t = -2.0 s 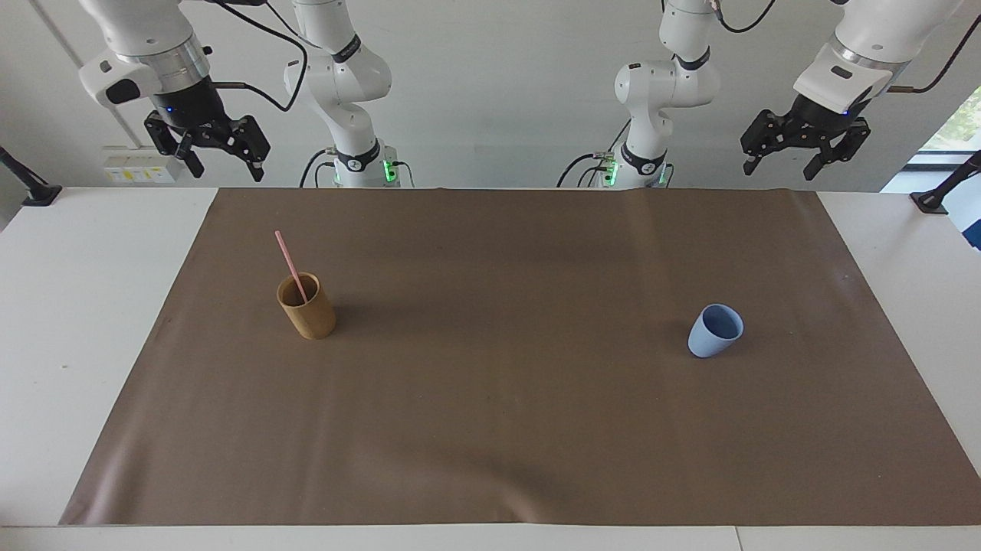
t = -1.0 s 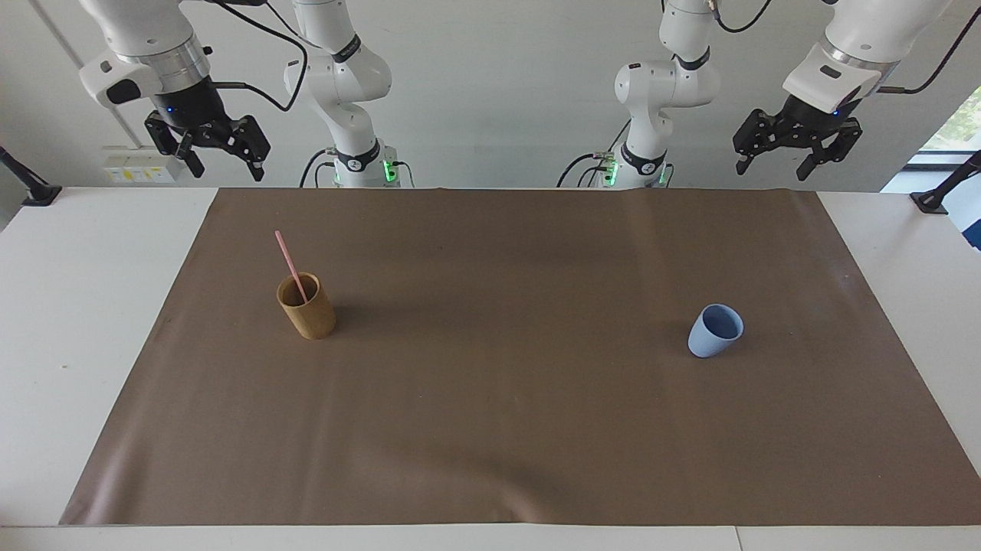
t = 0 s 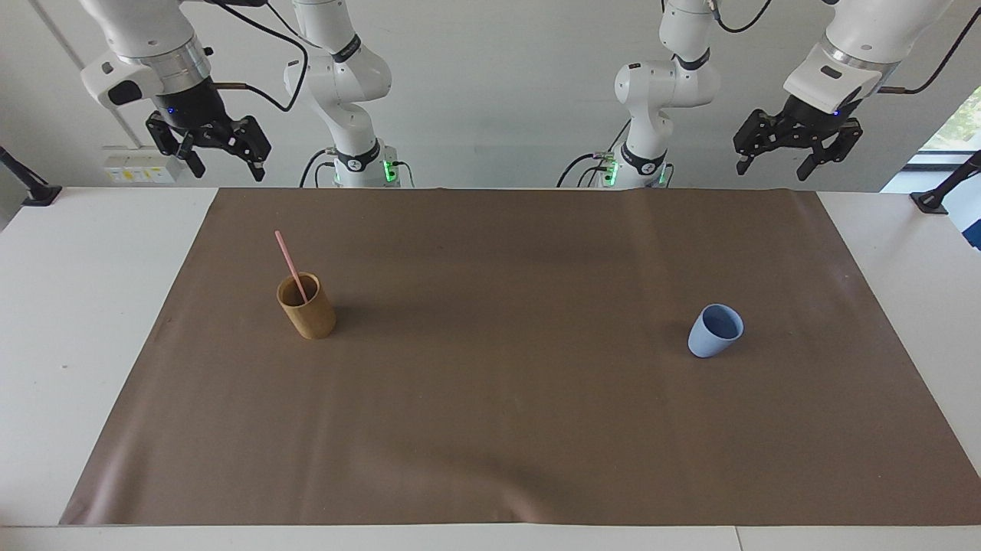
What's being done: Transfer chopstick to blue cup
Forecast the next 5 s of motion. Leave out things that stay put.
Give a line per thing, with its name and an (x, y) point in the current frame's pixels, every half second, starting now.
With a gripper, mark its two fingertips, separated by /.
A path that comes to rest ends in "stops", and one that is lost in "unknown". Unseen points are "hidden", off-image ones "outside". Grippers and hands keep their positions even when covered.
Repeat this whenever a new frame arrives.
blue cup: (714, 331) (714, 331) (714, 331) (714, 331) (714, 331) (714, 331) (714, 332) (687, 328) (610, 313) (532, 294) (508, 286)
robot's left gripper: (745, 170)/(802, 175) (747, 173)/(804, 178) (760, 220)/(818, 224) (761, 292)/(813, 294) (732, 317)/(778, 319) (722, 330)/(763, 331) (735, 334)/(741, 334) (724, 329)/(726, 329) (623, 315)/(625, 315) (542, 292)/(544, 292) (519, 283)/(524, 283)

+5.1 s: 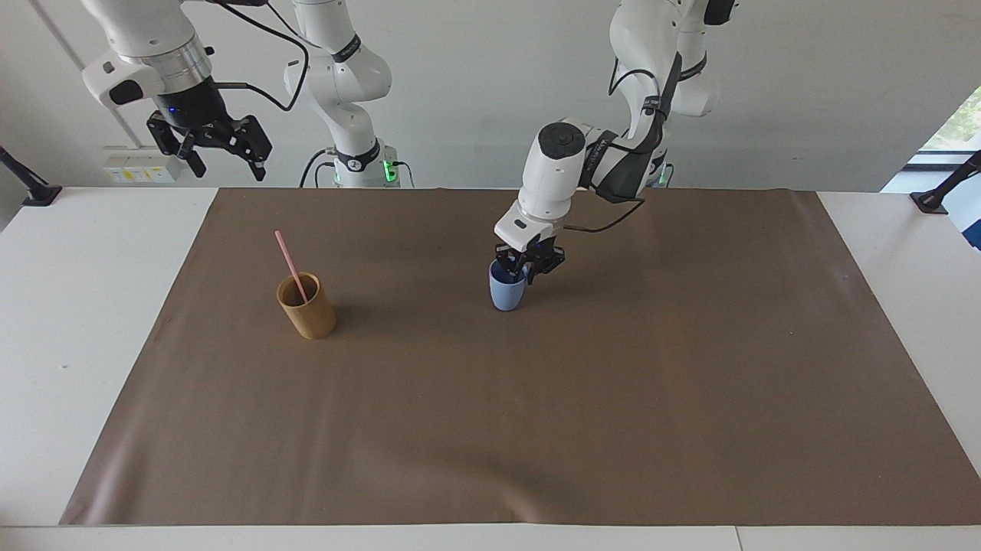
pink chopstick: (296, 277) (296, 277) (296, 277) (296, 277) (296, 277) (296, 277) (296, 277) (296, 277) (294, 271) (283, 238) (319, 211)
robot's left gripper: (515, 283)/(527, 283) (509, 277)/(551, 279) (607, 240)/(655, 245) (686, 196)/(742, 200) (725, 181)/(782, 186) stops
robot's right gripper: (204, 173)/(259, 176) (204, 173)/(259, 176) (204, 173)/(260, 176) (221, 172)/(275, 172) (220, 194)/(273, 193) (233, 237)/(284, 223) (257, 253)/(302, 236) (272, 251)/(292, 243) (278, 245)/(282, 243) (261, 201)/(265, 199) (299, 157)/(303, 156)

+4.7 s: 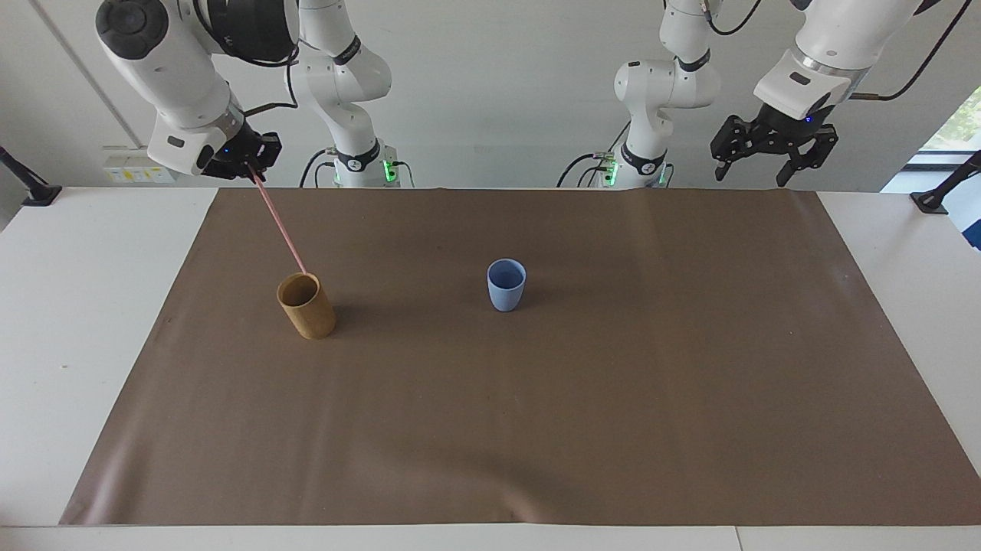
pink chopstick: (276, 219) (342, 207) (410, 201) (472, 209) (498, 228) (501, 246) (505, 258) stops
robot's right gripper: (257, 178)/(262, 177) (340, 152)/(344, 152) (409, 151)/(413, 151) (479, 162)/(483, 163) (506, 184)/(509, 185) (517, 210)/(520, 211) (507, 214)/(526, 225) (472, 190)/(508, 208) (376, 183)/(423, 187) (281, 195)/(330, 198) (223, 193)/(272, 196)

